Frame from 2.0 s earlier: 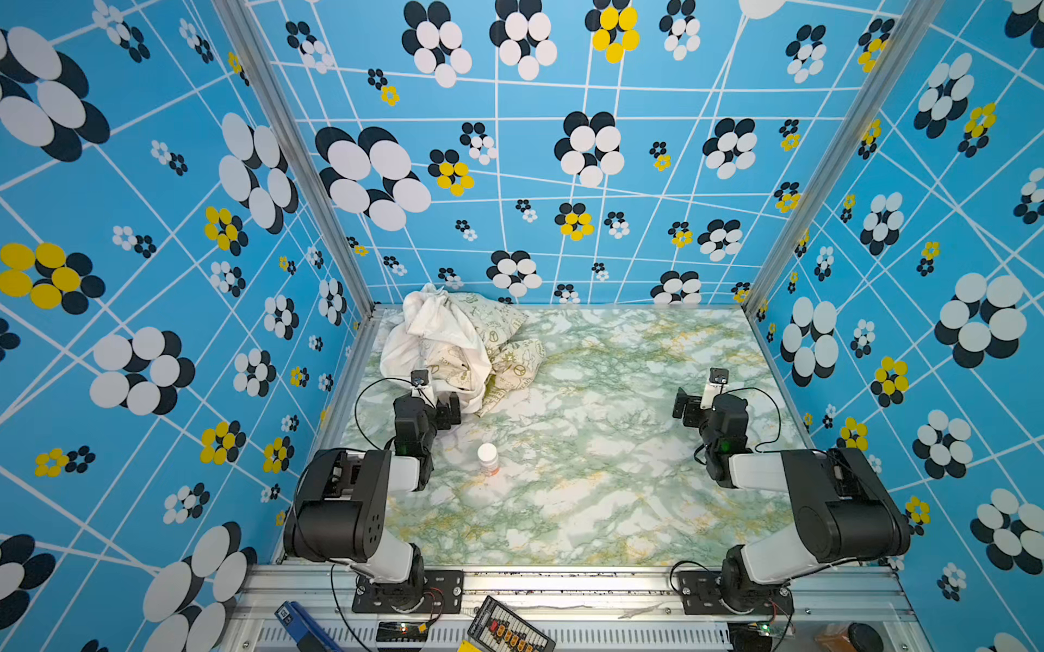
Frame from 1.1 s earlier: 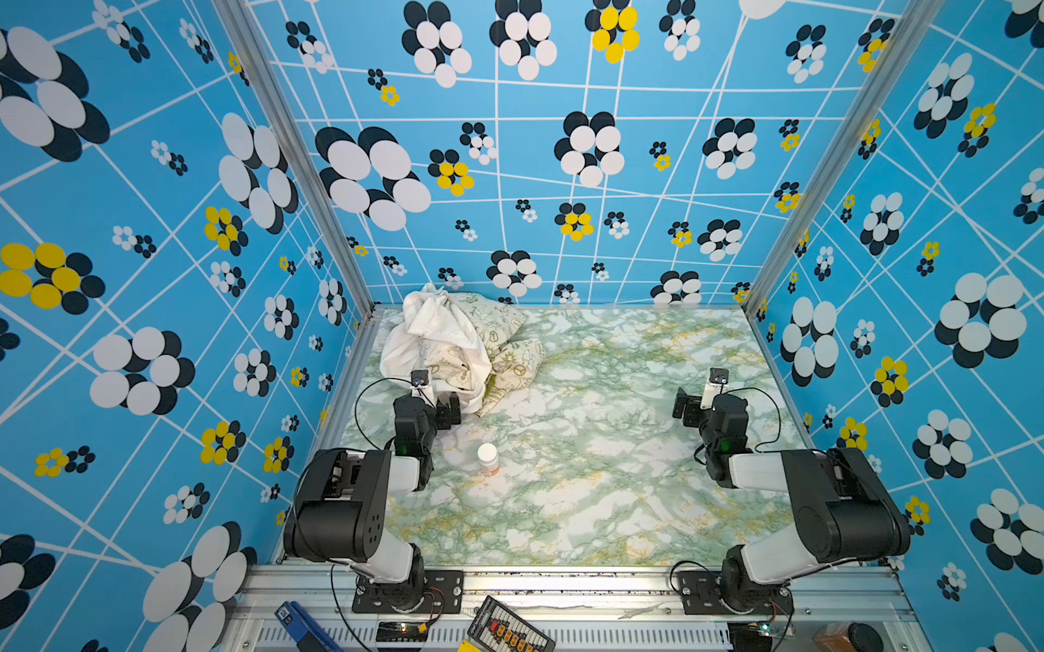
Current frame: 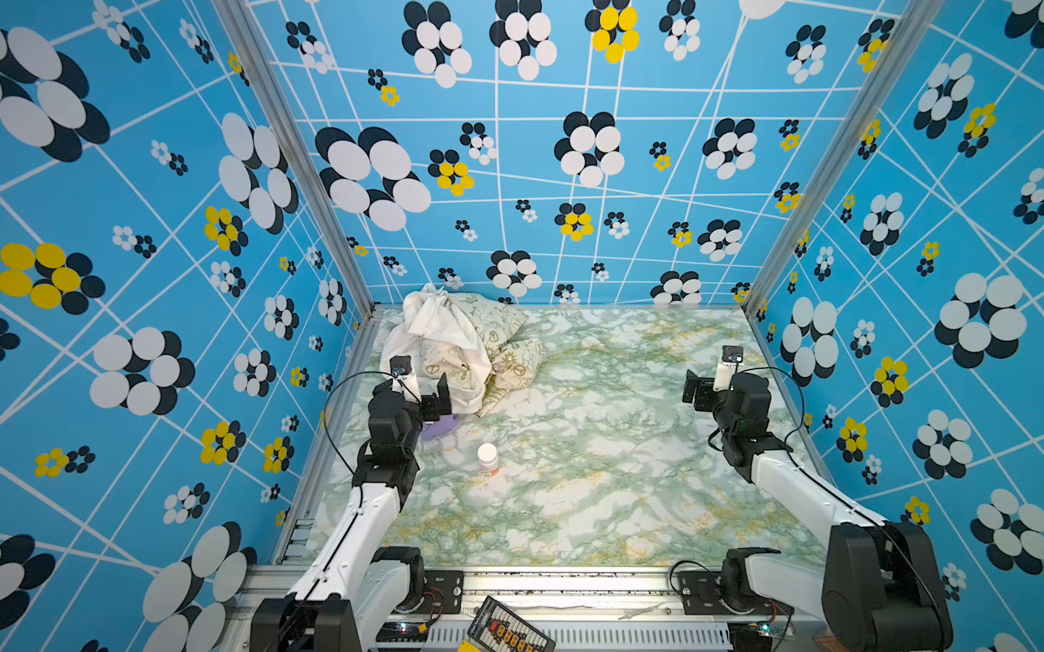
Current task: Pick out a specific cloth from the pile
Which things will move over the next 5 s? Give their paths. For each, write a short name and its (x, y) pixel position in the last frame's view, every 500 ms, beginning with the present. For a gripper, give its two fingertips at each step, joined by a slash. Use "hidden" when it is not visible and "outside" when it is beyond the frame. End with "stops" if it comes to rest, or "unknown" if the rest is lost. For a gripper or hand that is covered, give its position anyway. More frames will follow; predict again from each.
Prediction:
purple cloth: (439, 419) (439, 419) (439, 419) (439, 419) (439, 419) (439, 419) (439, 418) (439, 415) (432, 401) (425, 384) (421, 366)
robot's left gripper: (400, 374)/(444, 374) (369, 398)/(412, 381) (392, 419)/(424, 392) (395, 430)/(415, 396) (407, 433)/(417, 403) (417, 438)/(421, 413) (424, 440)/(425, 426) (425, 422)/(425, 422) (414, 390)/(414, 390) (407, 365)/(407, 364) (401, 340)/(401, 340)
robot's right gripper: (690, 371)/(732, 372) (685, 381)/(727, 383) (672, 381)/(711, 379) (664, 387)/(700, 382) (659, 390)/(694, 384) stops

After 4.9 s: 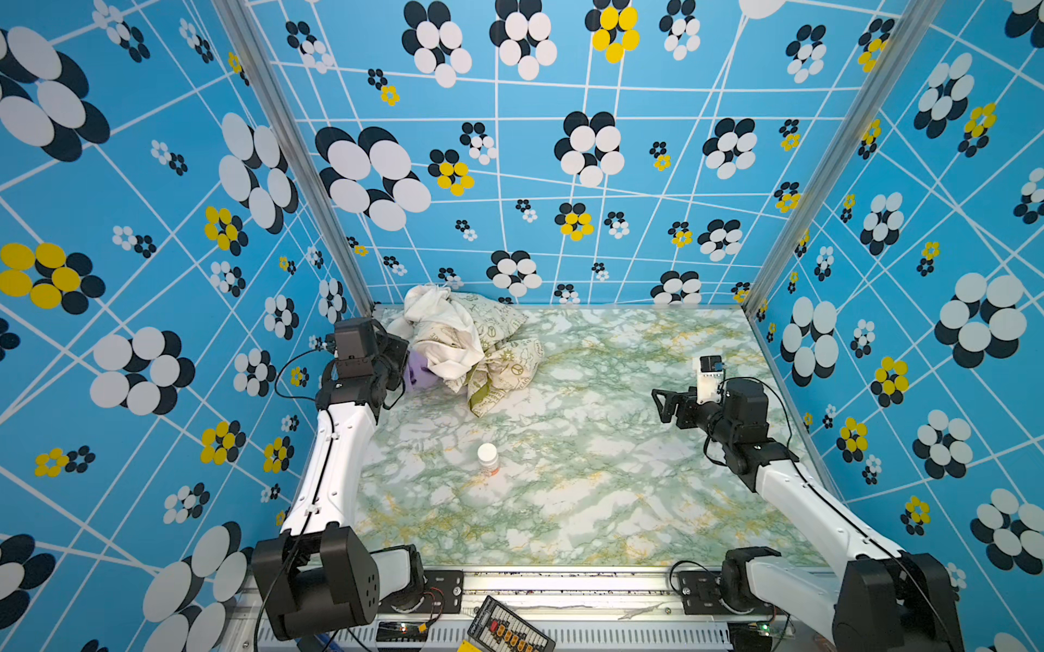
purple cloth: (421, 368) (421, 355) (424, 350) (414, 361) (411, 347) (437, 324) (502, 369) (515, 396) stops
white cloth: (437, 333) (439, 321) (442, 318) (440, 333) (435, 346) (429, 351) stops
robot's left gripper: (402, 345)/(402, 344) (400, 324)/(400, 324) (395, 302)/(395, 302) (390, 264)/(390, 264) (396, 218)/(396, 218) (438, 153)/(438, 153) (540, 228)/(546, 227) (539, 299)/(564, 295) (485, 339)/(512, 332) (468, 369)/(496, 364) (476, 383)/(499, 379)
robot's right gripper: (654, 392)/(687, 388) (651, 389)/(685, 386) (647, 384)/(680, 379) (645, 380)/(677, 374) (645, 378)/(677, 372) (645, 374)/(677, 368) (653, 360)/(688, 357) (659, 358)/(695, 356) (648, 363)/(682, 358) (639, 365)/(673, 358) (631, 370)/(661, 359)

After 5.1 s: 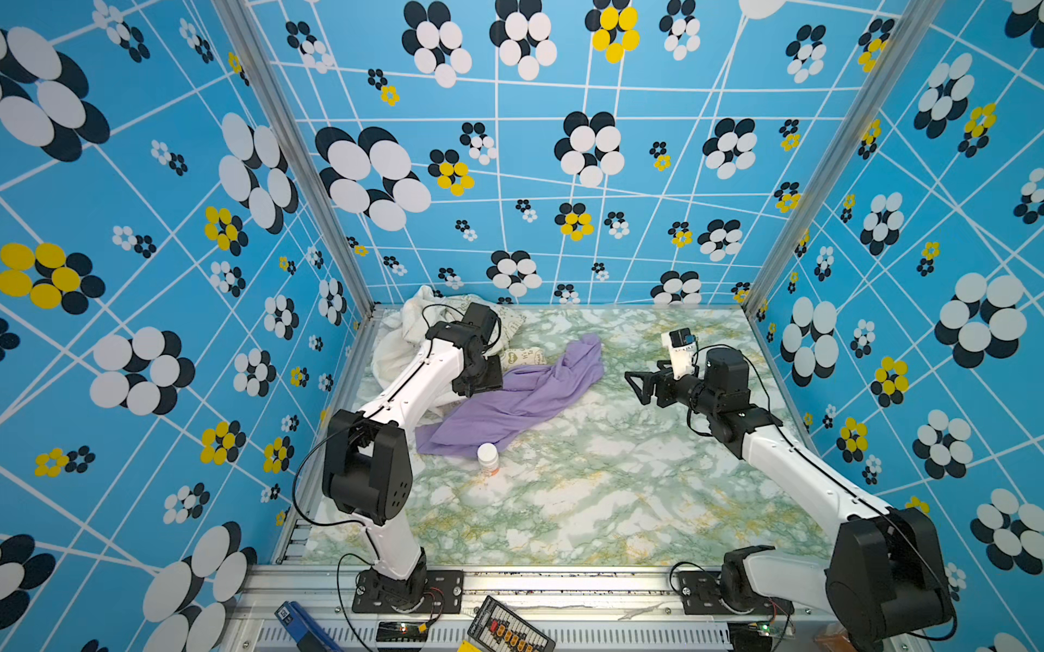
purple cloth: (516, 399) (516, 399) (516, 399) (516, 399) (516, 399) (514, 398) (512, 396) (506, 361) (523, 336) (552, 323) (565, 332)
robot's left gripper: (477, 387)/(497, 384) (484, 390)/(495, 387) (491, 382)/(491, 382) (487, 342)/(496, 340) (472, 386)/(495, 380) (479, 399)/(491, 396) (485, 378)/(486, 378) (492, 310)/(493, 310) (516, 264)/(517, 263) (560, 275)/(561, 275) (573, 280)/(574, 280)
robot's right gripper: (626, 374)/(656, 362) (621, 374)/(650, 360) (621, 374)/(650, 360) (620, 371)/(649, 355) (620, 376)/(648, 359) (624, 384)/(653, 368) (626, 386)/(656, 370) (627, 383)/(657, 366) (624, 360)/(654, 345) (598, 331)/(621, 315) (576, 319)/(588, 313)

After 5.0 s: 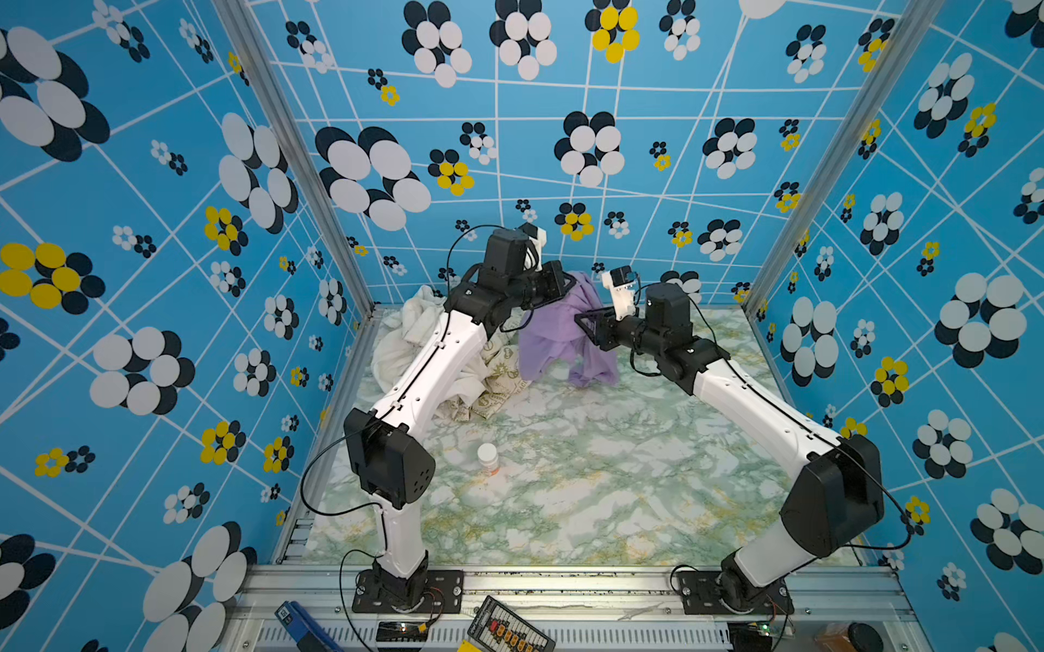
purple cloth: (566, 333) (565, 344) (590, 354) (630, 318) (687, 275) (679, 304) (667, 342) (667, 354) stops
robot's left gripper: (573, 280)/(574, 280) (562, 291)/(569, 288) (527, 291)/(556, 278) (513, 300)/(547, 288) (507, 300)/(542, 288) (503, 299)/(538, 287) (502, 301)/(537, 288) (501, 307)/(535, 294) (485, 313)/(521, 301) (446, 330)/(486, 320) (415, 371)/(456, 362)
robot's right gripper: (576, 317)/(587, 313) (573, 320)/(573, 320) (609, 294)/(610, 294) (665, 227)/(665, 227) (725, 160)/(726, 160) (696, 243)/(697, 243) (705, 321)/(705, 321) (722, 370)/(722, 370) (706, 395)/(737, 406) (717, 361)/(755, 374) (712, 371)/(752, 381)

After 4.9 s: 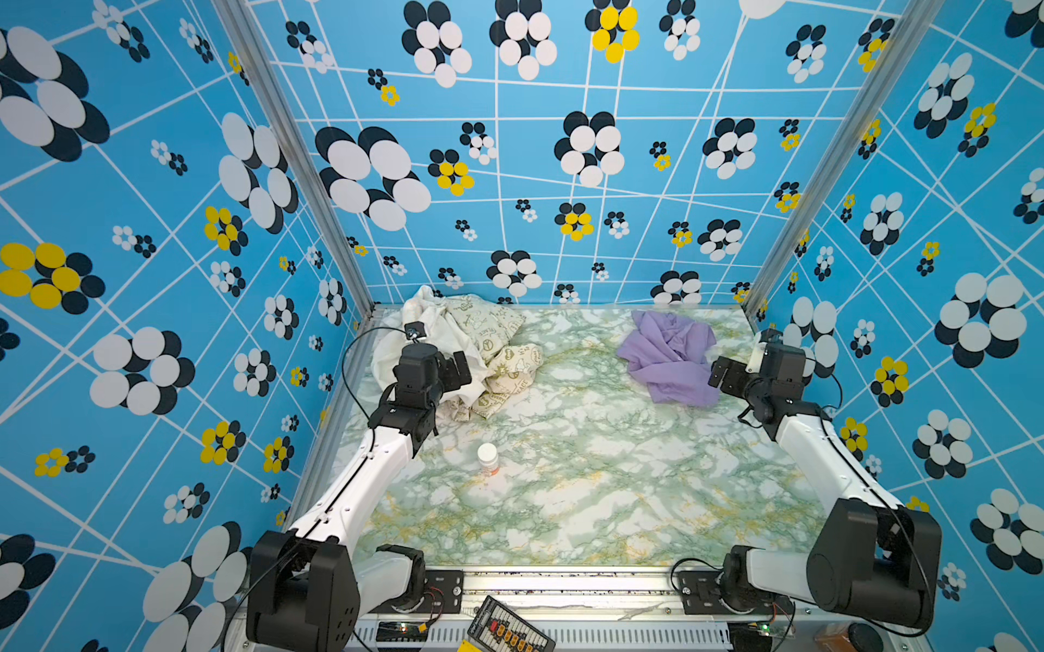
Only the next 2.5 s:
robot's left gripper: (420, 361)/(461, 352) (405, 384)/(447, 376) (403, 399)/(444, 394) (412, 397)/(451, 395) stops
robot's right gripper: (715, 363)/(755, 374) (706, 385)/(746, 393) (698, 390)/(735, 397) (679, 389)/(715, 390) stops

